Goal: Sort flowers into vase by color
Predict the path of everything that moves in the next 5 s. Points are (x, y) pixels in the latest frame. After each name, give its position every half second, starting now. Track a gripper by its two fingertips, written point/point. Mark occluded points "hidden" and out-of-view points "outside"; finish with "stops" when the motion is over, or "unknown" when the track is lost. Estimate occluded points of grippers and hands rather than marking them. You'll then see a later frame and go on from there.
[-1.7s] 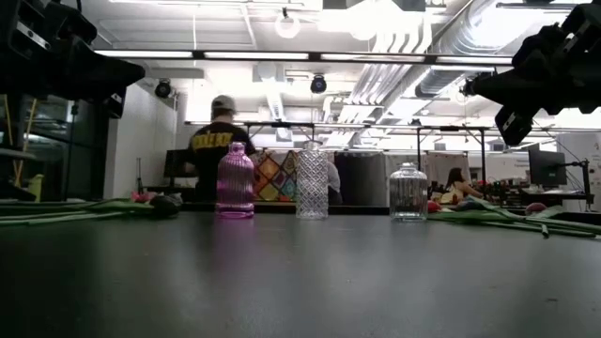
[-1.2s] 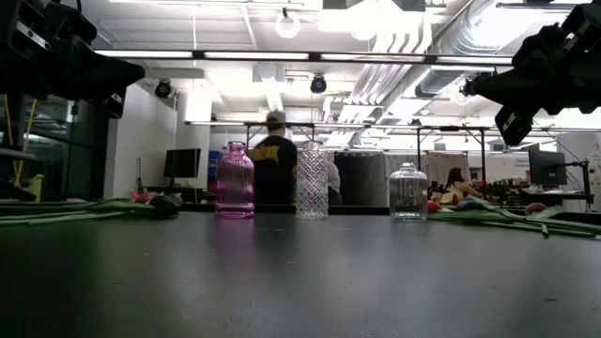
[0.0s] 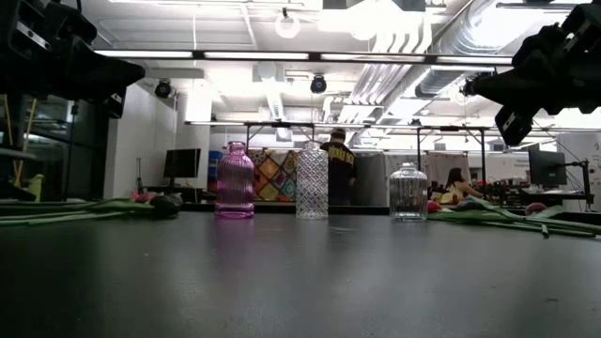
left gripper: (145, 70)/(145, 74) (145, 70)/(145, 74) (145, 70)/(145, 74) (145, 70)/(145, 74) (145, 70)/(145, 74) (145, 70)/(145, 74) (145, 64)/(146, 68) (150, 54)/(151, 59) (167, 51)/(167, 60) (164, 77)/(165, 86) (110, 180)/(113, 175)

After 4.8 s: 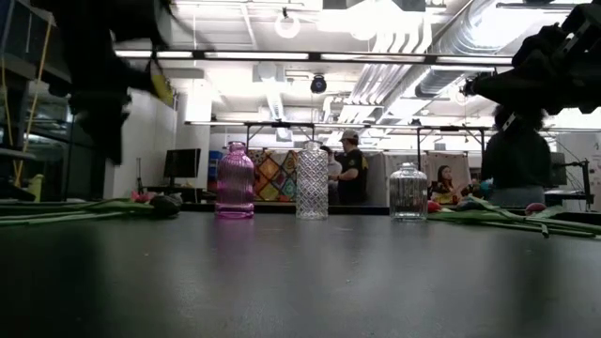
dark tulip: (118, 209) (118, 209) (118, 209) (118, 209) (139, 171) (190, 75) (224, 23) (224, 33) (225, 42) (219, 65) (214, 83)
left gripper: (116, 165)/(120, 160) (100, 203)/(103, 197) (96, 212)/(100, 207) (88, 214)/(92, 210) (112, 176)/(116, 173) (182, 80)/(186, 76) (224, 10)/(225, 6) (227, 25)/(228, 20) (230, 39)/(231, 35) (227, 62)/(233, 55) (225, 82)/(233, 71)

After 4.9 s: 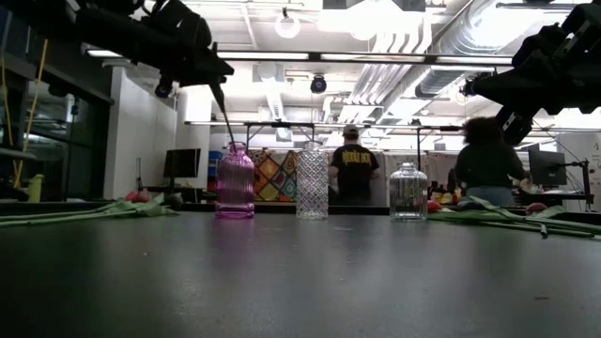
dark tulip: (214, 83) (214, 85) (214, 86) (216, 84) (217, 83) (223, 81) (223, 81) (223, 81) (224, 81) (229, 82) (230, 83)
dark tulip: (129, 207) (129, 207) (129, 207) (129, 207) (129, 207) (129, 207) (129, 207) (129, 207) (129, 207) (133, 210) (139, 200)
pink glass vase: (235, 183) (234, 183) (232, 182) (225, 183) stops
left gripper: (225, 81)/(234, 71) (224, 89)/(228, 71) (222, 93)/(223, 71) (220, 82)/(221, 71) (217, 77)/(219, 70) (193, 69)/(199, 59) (134, 146)/(148, 140) (149, 194)/(142, 188) (158, 212)/(140, 207) (163, 218)/(145, 209) (159, 206)/(146, 199)

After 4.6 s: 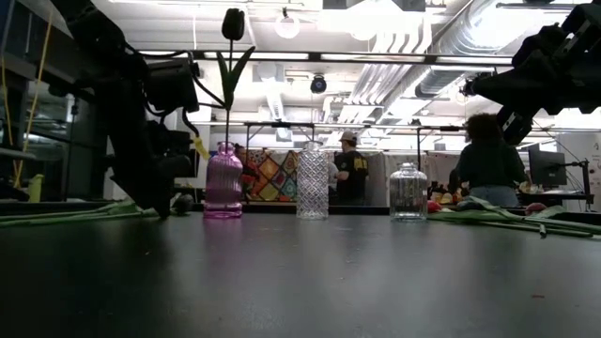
dark tulip: (134, 210) (140, 197) (145, 184) (155, 139) (194, 80) (190, 32) (208, 32) (228, 58) (230, 66) (237, 78) (242, 100)
left gripper: (164, 219)/(146, 209) (158, 203)/(146, 196) (152, 186)/(146, 183) (165, 138)/(163, 135) (200, 78)/(199, 74) (192, 30)/(191, 26) (210, 27)/(209, 23) (231, 44)/(230, 40) (233, 52)/(231, 48) (236, 67)/(224, 62) (243, 72)/(220, 69)

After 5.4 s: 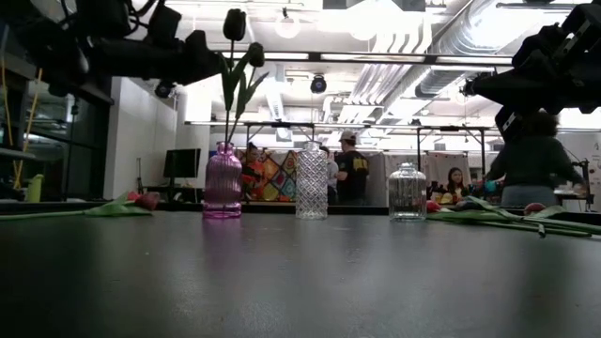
left gripper: (235, 65)/(212, 59) (200, 66)/(208, 54) (192, 55)/(185, 33) (190, 53)/(168, 19) (204, 35)/(184, 13) (218, 18)/(200, 6) (233, 0)/(216, 0) outside outside outside outside
right gripper: (467, 85)/(467, 89) (467, 85)/(467, 89) (467, 85)/(467, 89) (467, 85)/(467, 89) (466, 85)/(466, 89) (465, 84)/(465, 88) (464, 84)/(464, 87) (477, 9)/(477, 14) (393, 29)/(394, 34) (459, 136)/(463, 137) (497, 182)/(507, 181)

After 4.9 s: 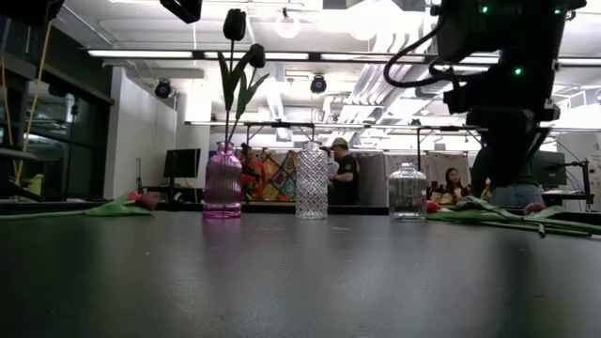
dark tulip: (515, 216) (515, 216) (515, 216) (515, 216) (513, 217) (500, 202) (485, 183) (436, 133) (358, 59) (303, 28) (272, 34)
short clear ribbed vase: (408, 193) (408, 193) (408, 193) (408, 193) (408, 193) (402, 193) (396, 193) stops
red tulip: (481, 217) (481, 217) (481, 217) (481, 217) (481, 217) (469, 217) (455, 218) (449, 218) stops
right gripper: (497, 186)/(505, 186) (498, 167)/(515, 161) (506, 204)/(521, 202) (504, 213)/(520, 215) (511, 222)/(527, 219) (509, 207)/(521, 204) (505, 184)/(512, 184) (456, 137)/(460, 138) (362, 59)/(365, 62) (299, 17)/(300, 22) (270, 17)/(272, 22)

